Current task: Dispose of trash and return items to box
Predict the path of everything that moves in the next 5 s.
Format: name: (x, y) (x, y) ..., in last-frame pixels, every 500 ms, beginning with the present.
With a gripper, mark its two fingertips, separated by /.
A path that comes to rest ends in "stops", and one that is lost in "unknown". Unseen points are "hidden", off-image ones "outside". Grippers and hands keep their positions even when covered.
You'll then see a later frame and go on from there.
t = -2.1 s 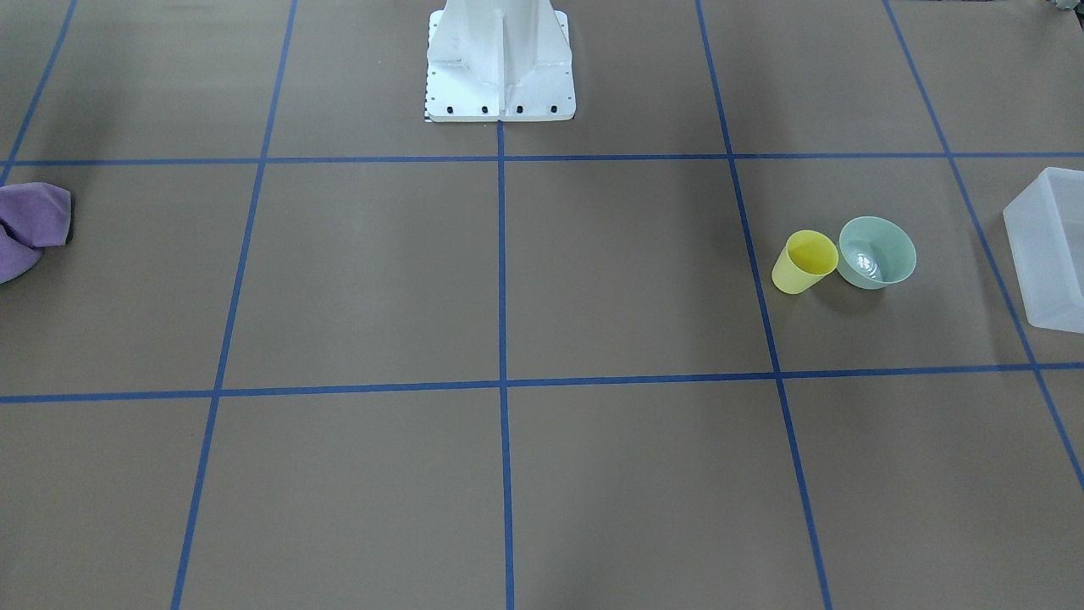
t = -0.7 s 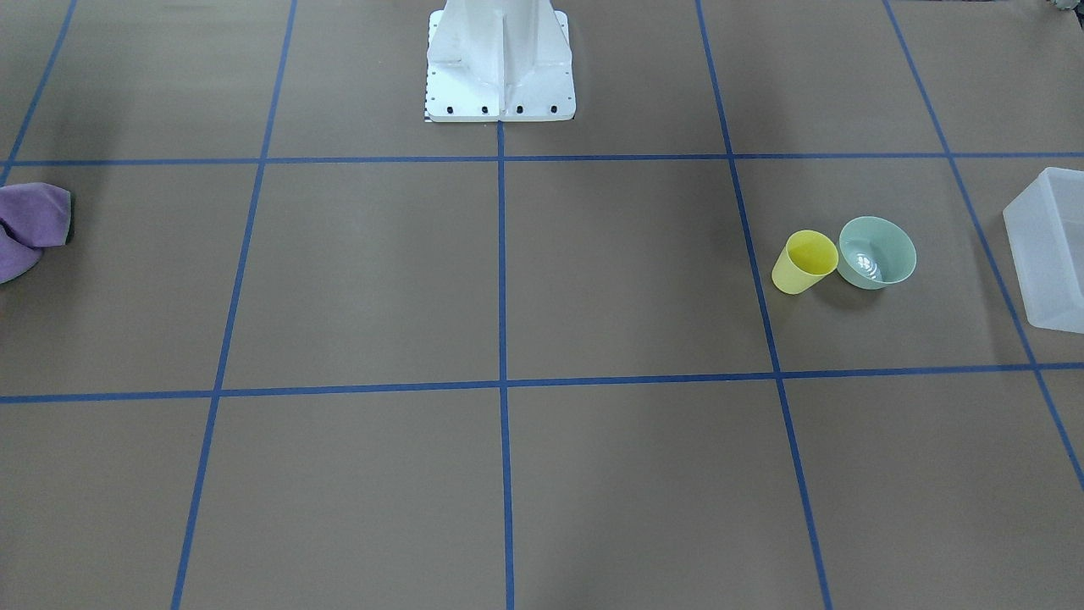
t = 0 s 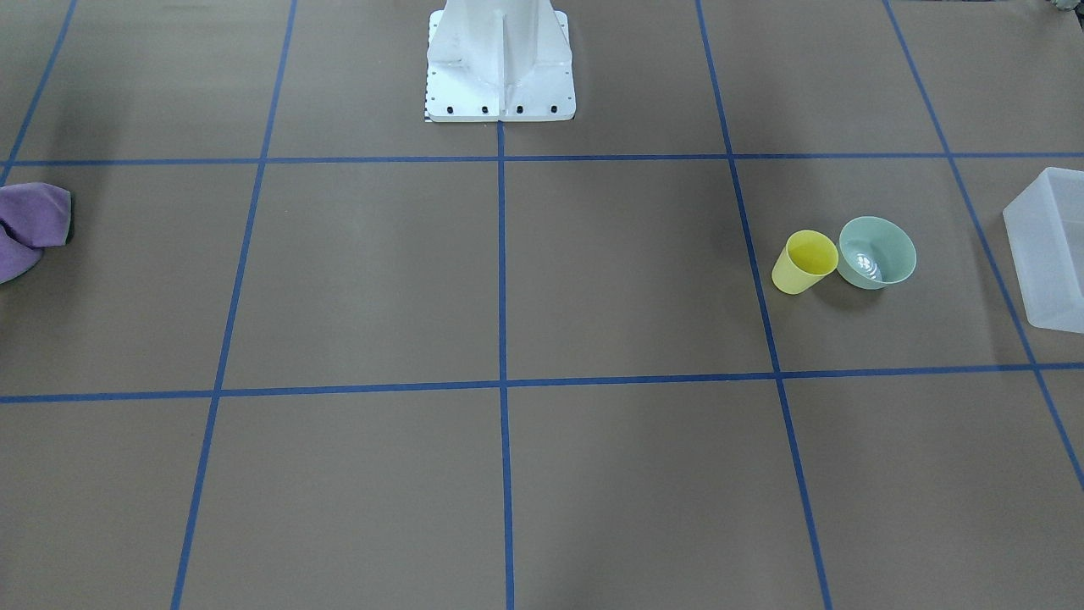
yellow cup: (805, 261) (805, 261) (805, 261) (805, 261) (805, 261) (845, 247) (934, 218) (1024, 188) hidden hidden hidden
robot's left gripper: outside (1046, 195)/(979, 178) (928, 218)/(867, 209) (881, 252)/(826, 244) (853, 269)/(810, 263) (826, 263)/(824, 263) (866, 221)/(864, 220) (1036, 193)/(1034, 193) outside outside outside

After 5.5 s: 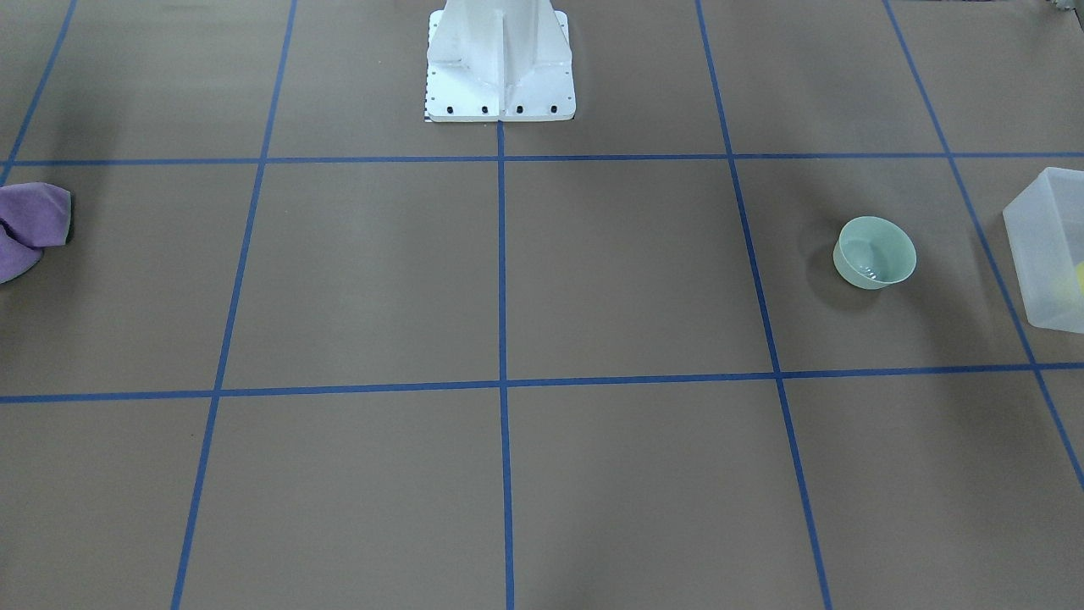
pale green bowl: (876, 252) (876, 252) (876, 252) (876, 252) (876, 252) (876, 253) (876, 257) (911, 244) (958, 225) (982, 215) hidden
robot's left gripper: outside outside outside outside/(1069, 265) (1012, 289)/(949, 266) (957, 296)/(904, 272) (919, 292)/(893, 280) (900, 269)/(899, 268) (957, 235)/(956, 234) outside outside

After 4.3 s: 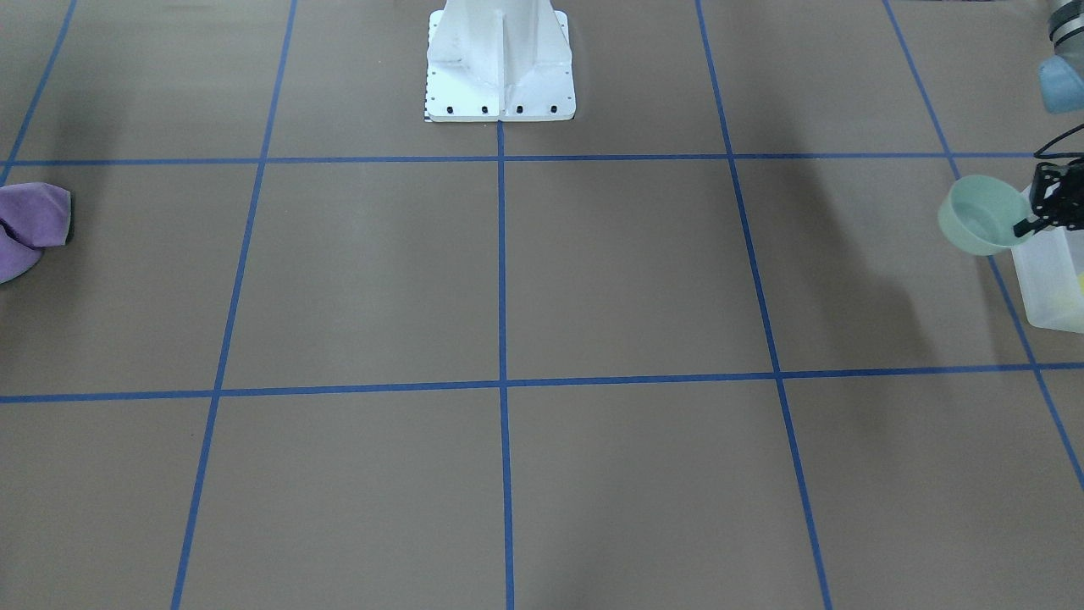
robot's left gripper: (1020, 236)/(1019, 236) outside outside outside outside outside outside outside outside outside outside

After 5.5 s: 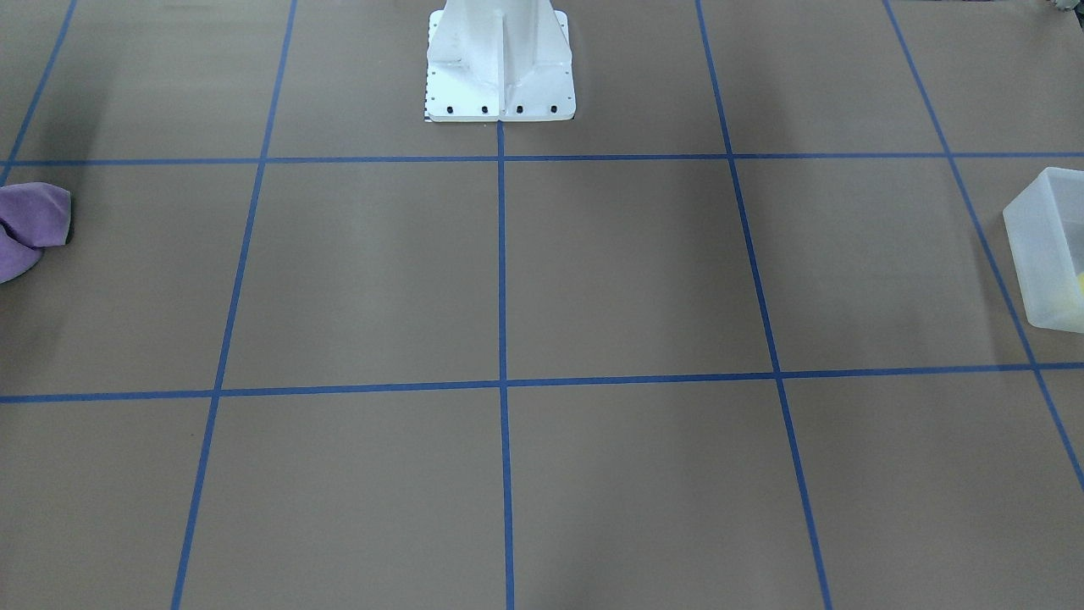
robot's right gripper: outside (9, 215)/outside (15, 212)/outside (12, 207)/(11, 207) (15, 198)/(14, 198) outside outside outside outside outside outside

